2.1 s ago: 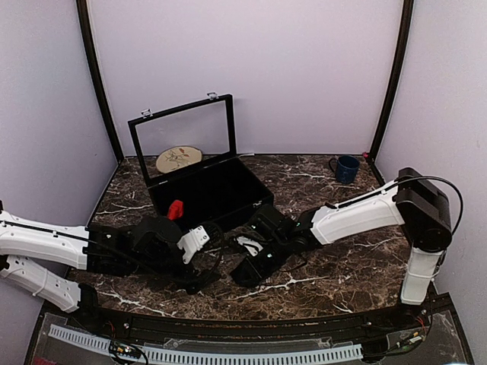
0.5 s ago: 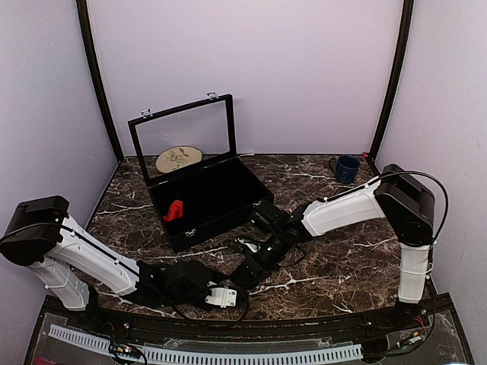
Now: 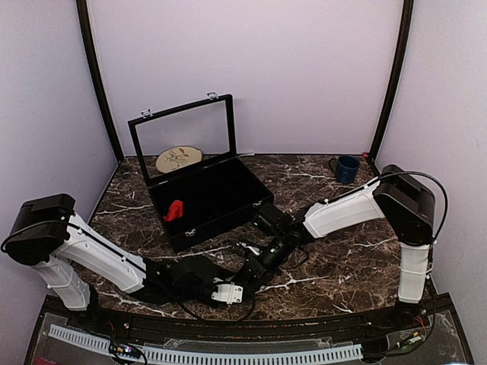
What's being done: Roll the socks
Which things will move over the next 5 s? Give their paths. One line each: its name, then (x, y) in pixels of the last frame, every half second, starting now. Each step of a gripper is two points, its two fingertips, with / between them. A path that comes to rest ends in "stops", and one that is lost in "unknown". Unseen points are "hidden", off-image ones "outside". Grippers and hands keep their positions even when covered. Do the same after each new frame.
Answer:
black sock with white stripes: (243, 278) (243, 278) (244, 277) (244, 277) (245, 276) (246, 275) (247, 273) (248, 272) (251, 273) (253, 273) (253, 276)
right gripper: (237, 282)/(245, 289) (237, 282)/(245, 289) (237, 282)/(246, 289) (239, 281)/(247, 288) (240, 280)/(249, 288) (245, 278)/(253, 286) (251, 276)/(259, 285) (257, 273)/(265, 283) (264, 274)/(272, 285) (268, 278)/(277, 289) (267, 289)/(273, 299)

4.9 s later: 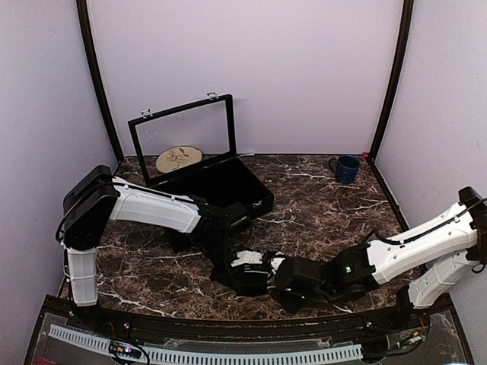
left gripper: (247, 287)/(240, 293) (248, 289)/(241, 295) (245, 286)/(237, 291) (243, 285)/(235, 291) (242, 286)/(235, 291) (242, 285)/(234, 290) (241, 284)/(234, 289) (240, 281)/(233, 287) (238, 278)/(231, 283) (236, 275)/(229, 280) (234, 272)/(227, 277)
right gripper: (269, 289)/(275, 299) (251, 289)/(255, 300) (244, 287)/(247, 298) (241, 285)/(243, 296) (241, 285)/(244, 297) (242, 285)/(248, 297) (246, 286)/(255, 298) (247, 285)/(258, 296) (248, 283)/(259, 294) (249, 281)/(262, 291) (250, 279)/(264, 289)

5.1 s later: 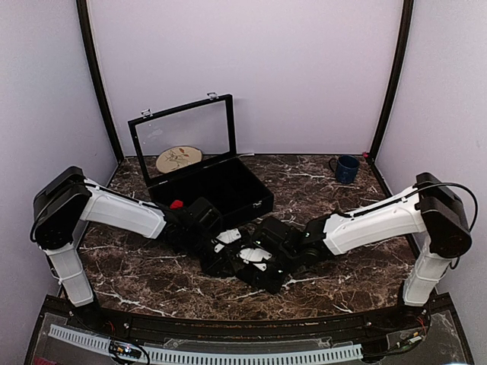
black sock with white stripes: (252, 274) (252, 273) (253, 273) (252, 279) (253, 282) (253, 286) (254, 287) (255, 287) stops
left gripper: (234, 271)/(226, 276) (228, 267)/(220, 273) (220, 270)/(214, 275) (233, 275)/(227, 280) (239, 285)/(233, 292) (245, 295)/(239, 303) (249, 297)/(242, 305) (251, 299)/(244, 307) (252, 301)/(245, 309) stops
right gripper: (250, 278)/(264, 288) (251, 279)/(264, 288) (253, 283)/(261, 290) (250, 289)/(258, 297) (251, 291)/(258, 298) (251, 293)/(258, 300) (253, 291)/(259, 298) (253, 291)/(260, 297) (257, 290)/(264, 297) (261, 288)/(268, 296) (266, 286)/(273, 294)

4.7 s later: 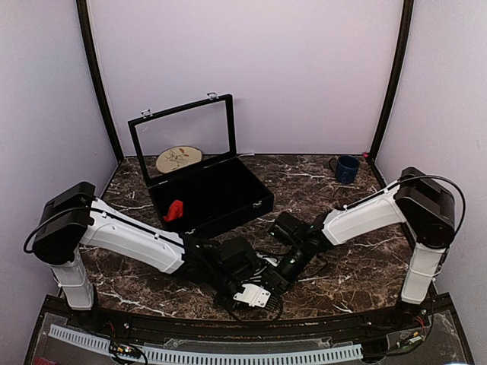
black sock with white stripes: (258, 288) (257, 290) (256, 291) (253, 290) (250, 289) (247, 289) (246, 289) (245, 290) (245, 290) (243, 288) (241, 287)
left gripper: (254, 303)/(247, 310) (255, 301)/(247, 308) (254, 299)/(247, 305) (252, 296)/(245, 301) (248, 295)/(241, 299) (245, 294)/(237, 298) (242, 293)/(234, 298) (240, 292)/(233, 297) (240, 291)/(232, 296) (237, 288)/(230, 293) (235, 285)/(227, 290)
right gripper: (263, 287)/(271, 295) (267, 285)/(275, 293) (272, 283)/(280, 292) (283, 279)/(291, 289) (275, 287)/(282, 296) (258, 295)/(264, 305) (243, 297)/(248, 307) (240, 296)/(244, 307) stops

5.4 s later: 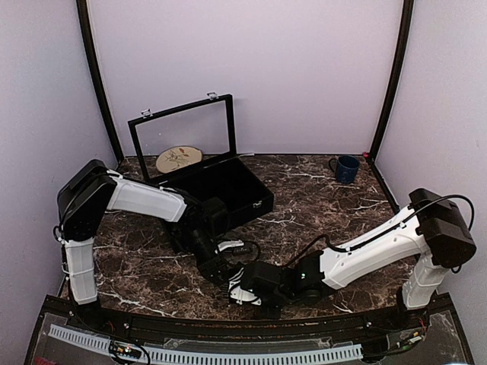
black sock with white stripes: (240, 287) (236, 291) (230, 294) (228, 296) (229, 293) (230, 291) (230, 290) (231, 289) (233, 287) (235, 284) (237, 282)
left gripper: (233, 281)/(225, 287) (220, 273)/(214, 278) (213, 272)/(206, 278) (210, 272)/(203, 280) (218, 279)/(213, 289) (224, 285)/(220, 296) (229, 289)/(225, 300) (234, 294)/(230, 304) (235, 293)/(229, 302) (236, 291)/(228, 299) (236, 290)/(227, 296)
right gripper: (239, 294)/(247, 304) (239, 297)/(248, 306) (236, 301)/(244, 309) (234, 304)/(243, 312) (234, 303)/(242, 309) (234, 300)/(242, 306) (235, 298)/(243, 304) (236, 295)/(244, 301) (244, 291)/(251, 297) (252, 287)/(259, 293) (260, 283)/(267, 290)

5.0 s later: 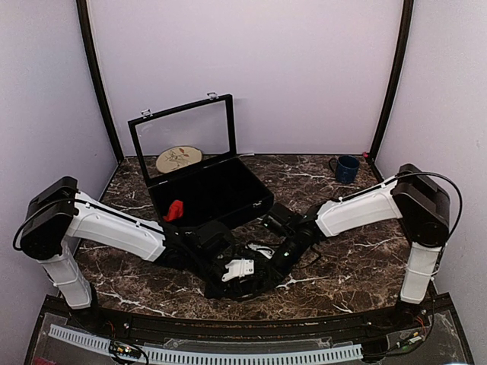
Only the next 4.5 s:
left gripper: (236, 290)/(227, 296) (236, 287)/(228, 293) (236, 284)/(229, 289) (237, 281)/(230, 287) (235, 280)/(228, 286) (234, 279)/(226, 285) (234, 279)/(226, 285) (231, 278)/(224, 283) (227, 275)/(220, 280) (220, 271)/(214, 275)
right gripper: (259, 283)/(267, 290) (264, 280)/(272, 288) (268, 277)/(277, 286) (269, 277)/(278, 286) (253, 281)/(261, 291) (237, 285)/(244, 296) (235, 285)/(243, 297) (237, 286)/(246, 297) stops

